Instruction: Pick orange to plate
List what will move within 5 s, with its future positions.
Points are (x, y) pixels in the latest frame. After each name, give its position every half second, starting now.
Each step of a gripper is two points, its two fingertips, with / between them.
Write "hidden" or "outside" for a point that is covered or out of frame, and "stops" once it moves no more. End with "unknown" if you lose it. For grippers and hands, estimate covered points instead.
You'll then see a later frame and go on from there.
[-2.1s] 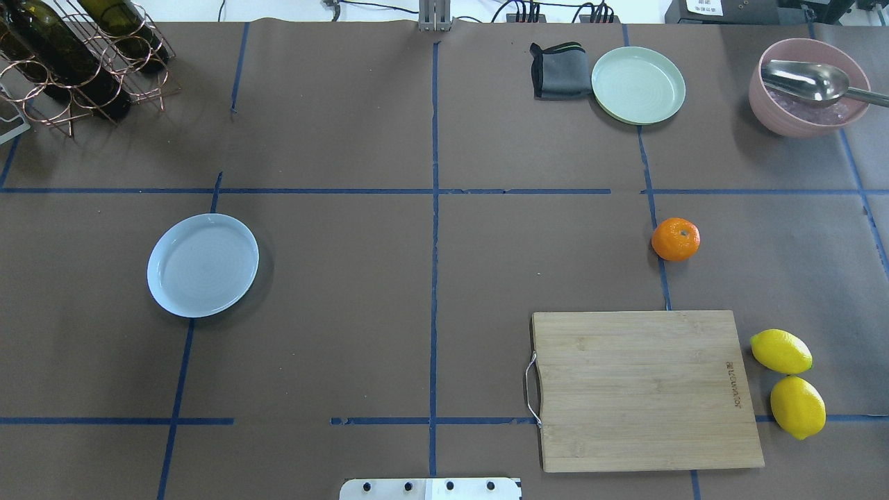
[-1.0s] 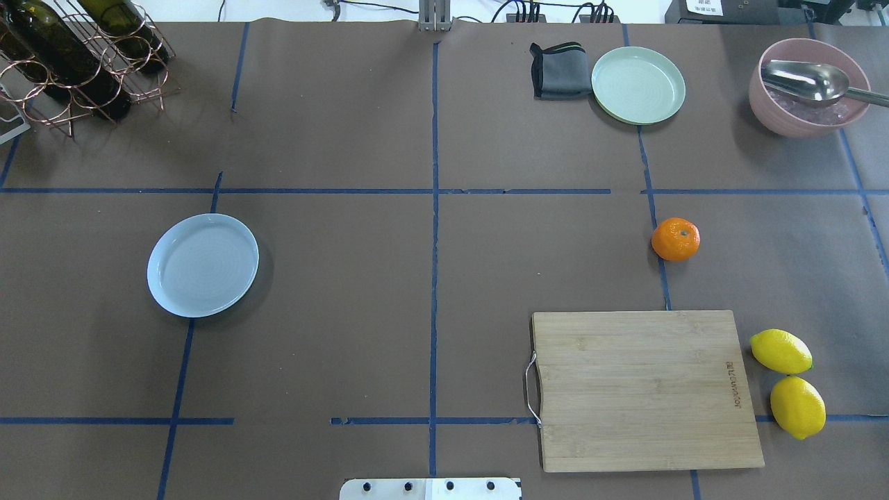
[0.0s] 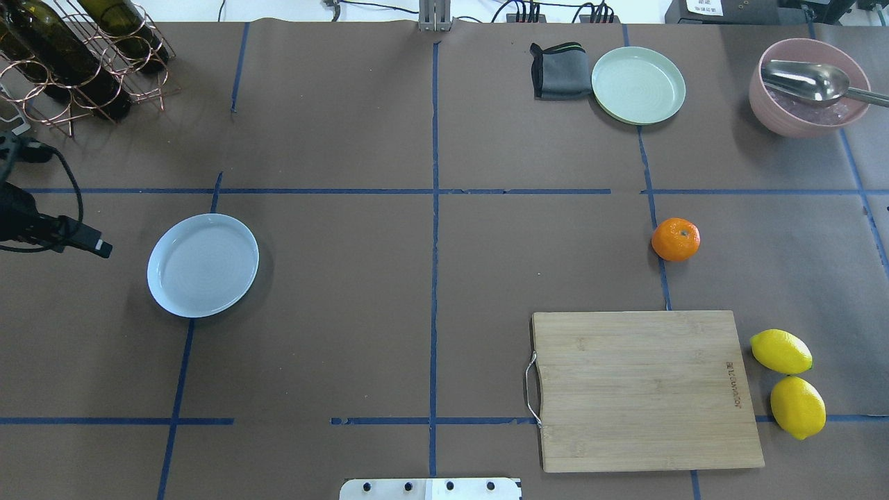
light blue plate: (203, 265) (203, 265) (205, 267) (215, 269) (282, 257) (407, 252) (443, 260) stops
robot's left gripper: (62, 246)/(105, 251) (119, 268)/(161, 270) (136, 271)/(169, 273) (163, 269)/(166, 269) (222, 240)/(224, 239) (360, 264)/(361, 264) (388, 270)/(390, 269) (386, 268)/(387, 267) (374, 268)/(403, 260) stops
robot's right gripper: outside outside outside (888, 219)/outside (883, 217)/outside (877, 219)/outside (874, 220)/outside (873, 219)/outside (837, 215)/(883, 204) (738, 217)/(786, 215) (680, 225)/(729, 222)

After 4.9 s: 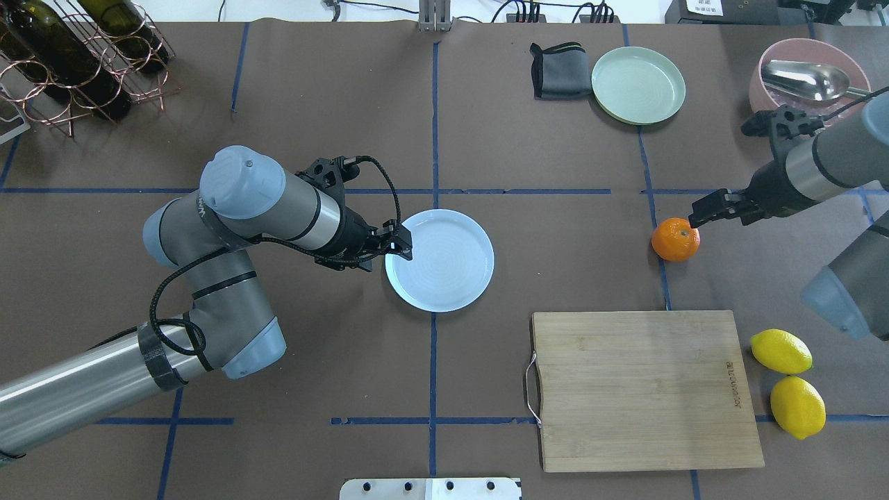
orange: (675, 239) (675, 239) (675, 239) (675, 239) (675, 239) (674, 239) (642, 238) (549, 237) (509, 245) (470, 253) (440, 258)
robot's left gripper: (371, 265)/(407, 255) (367, 266)/(404, 256) (363, 263)/(407, 251) (362, 262)/(407, 249) (360, 263)/(406, 250) (360, 262)/(405, 249) (337, 239)/(383, 224) (204, 188)/(248, 172) (125, 176)/(169, 167) (85, 173)/(129, 170) (83, 173)/(127, 170)
robot's right gripper: (693, 222)/(741, 220) (668, 230)/(717, 226) (661, 237)/(711, 232) (656, 239)/(705, 234) (650, 241)/(698, 235) (648, 242)/(693, 237) (638, 236)/(677, 234) (509, 235)/(551, 243) (433, 245)/(473, 257) (424, 246)/(464, 257) (422, 253)/(461, 263)

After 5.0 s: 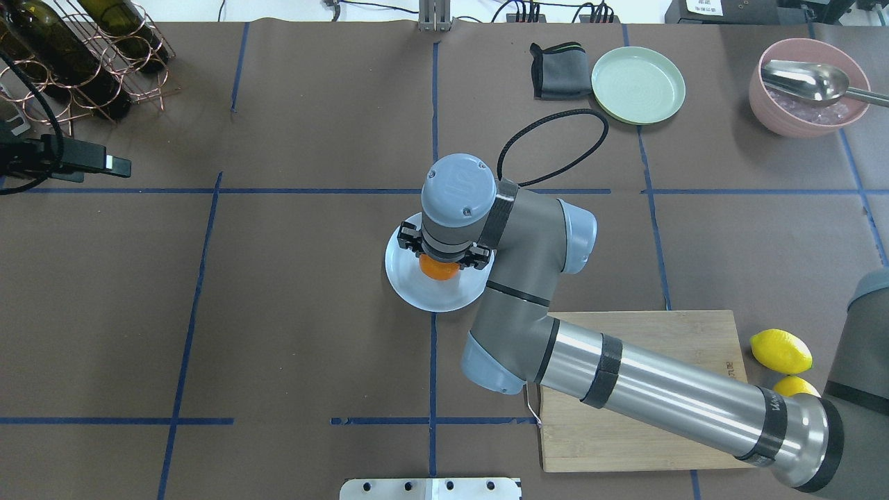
robot's left gripper: (83, 173)/(127, 170) (83, 173)/(127, 170) (83, 173)/(128, 169) (76, 175)/(121, 176) outside/(28, 195) outside outside outside outside stops
robot's right gripper: (422, 253)/(461, 263) (420, 251)/(459, 262) (410, 246)/(460, 259) (474, 232)/(530, 251) (657, 199)/(714, 208) (835, 187)/outside outside outside outside outside outside

